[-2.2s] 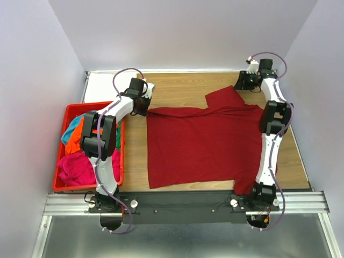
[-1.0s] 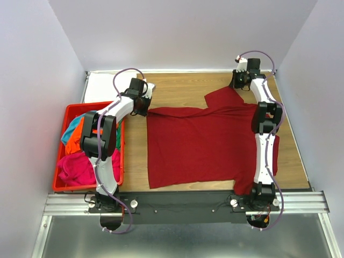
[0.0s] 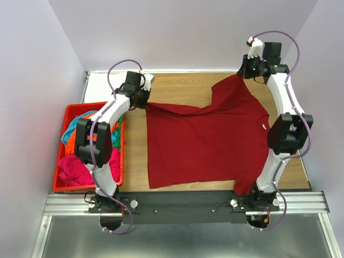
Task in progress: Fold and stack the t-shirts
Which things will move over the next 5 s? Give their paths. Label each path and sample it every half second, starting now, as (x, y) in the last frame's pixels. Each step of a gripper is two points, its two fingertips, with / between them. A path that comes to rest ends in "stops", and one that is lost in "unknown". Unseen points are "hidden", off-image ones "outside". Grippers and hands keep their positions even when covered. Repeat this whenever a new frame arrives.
dark red t-shirt: (212, 138) (207, 110) (232, 87) (228, 110) (211, 138) (202, 138) (197, 129) (196, 127) (196, 131) (196, 135) (196, 136)
robot's left gripper: (146, 105)/(146, 105) (140, 66)/(140, 66) (107, 44)/(107, 44) (109, 47)/(109, 47) (146, 81)/(146, 81) (147, 86)/(147, 86) (140, 82)/(140, 82) (139, 83)/(139, 83) (137, 90)/(137, 90) (136, 93)/(136, 93) (135, 98)/(135, 98)
robot's right gripper: (238, 73)/(238, 73) (270, 28)/(270, 28) outside outside (266, 62)/(266, 62) (241, 75)/(241, 75) (242, 66)/(242, 66) (243, 70)/(243, 70) (243, 78)/(243, 78) (243, 85)/(243, 85) (244, 89)/(244, 89)

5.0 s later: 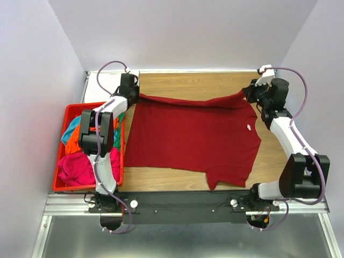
robot's left gripper: (135, 98)/(135, 98) (136, 102)/(136, 102) (129, 98)/(137, 98) (116, 96)/(128, 97) (117, 100)/(129, 101) (118, 100)/(130, 101) stops
robot's right gripper: (244, 89)/(244, 89) (245, 95)/(245, 95) (247, 110)/(253, 108) (226, 117)/(232, 112) (221, 114)/(226, 112) (219, 118)/(221, 117) (210, 127)/(211, 126) (214, 129)/(218, 124) (224, 118)/(229, 116) (223, 126)/(229, 124) (226, 128)/(227, 127)

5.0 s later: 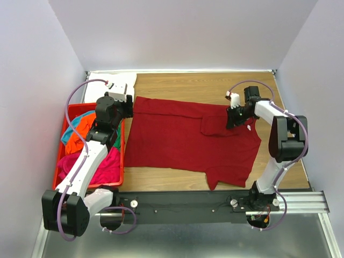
dark red t-shirt: (195, 139) (195, 139) (195, 139) (196, 138) (200, 136) (206, 130) (212, 123) stops
robot's left gripper: (120, 100)/(132, 102) (120, 100)/(132, 102) (120, 100)/(132, 102) (121, 100)/(132, 102) (121, 101)/(133, 103) (124, 103)/(135, 105) (146, 108)/(156, 112) (137, 102)/(154, 114) (148, 118)/(160, 135) (156, 137)/(160, 151) (167, 156)/(168, 168)
robot's right gripper: (226, 127)/(227, 127) (227, 140)/(230, 138) (236, 130)/(243, 128) (241, 113)/(247, 113) (248, 112)/(248, 112) (253, 91)/(254, 91) (245, 93)/(256, 92) (229, 125)/(239, 117) (228, 141)/(237, 126) stops

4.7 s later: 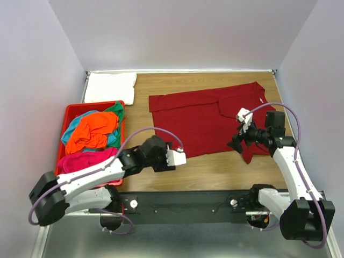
robot's left gripper: (166, 150)/(168, 163) (166, 155)/(167, 167) (165, 159)/(166, 161) (167, 156)/(167, 156) (168, 155)/(168, 155) stops
robot's right gripper: (227, 143)/(236, 129) (228, 143)/(237, 129) (228, 143)/(237, 129) (244, 156)/(248, 142) (254, 165)/(254, 153) (246, 149)/(246, 148) (229, 125)/(234, 116) (245, 153)/(250, 144) (244, 155)/(250, 147) (248, 149)/(250, 146) (252, 137)/(252, 137)

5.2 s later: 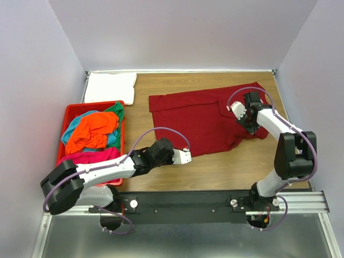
robot's right gripper: (252, 132)/(252, 132) (251, 119)/(257, 115) (250, 133)/(255, 126) (249, 136)/(253, 131) (251, 130)/(254, 127) (251, 132)/(255, 126) (251, 135)/(255, 129) (252, 132)/(254, 130) (253, 129)/(254, 127) (254, 128)/(256, 126) (258, 126)/(258, 126)

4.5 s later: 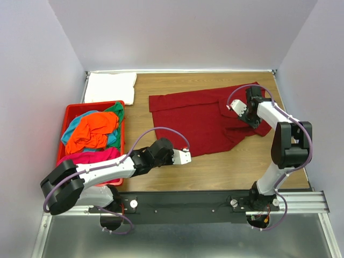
dark red t-shirt: (208, 120) (210, 121) (211, 122) (212, 122) (212, 120) (212, 114) (212, 112) (211, 112) stops
robot's left gripper: (169, 153)/(169, 153) (170, 153)/(170, 153) (170, 152)/(170, 152) (170, 151)/(170, 151) (169, 144)/(169, 144) (162, 135)/(162, 135) (158, 129)/(158, 129) (157, 129)/(157, 129) (158, 123)/(158, 123) (156, 122)/(156, 122) (155, 122)/(155, 122)
robot's right gripper: (254, 128)/(256, 126) (258, 126)/(258, 126) (280, 140)/(280, 140) (277, 143)/(277, 143) (271, 124)/(271, 124) (267, 105)/(267, 105) (263, 95)/(263, 95) (259, 92)/(259, 92) (258, 89)/(258, 89) (258, 88)/(258, 88) (258, 85)/(258, 85)

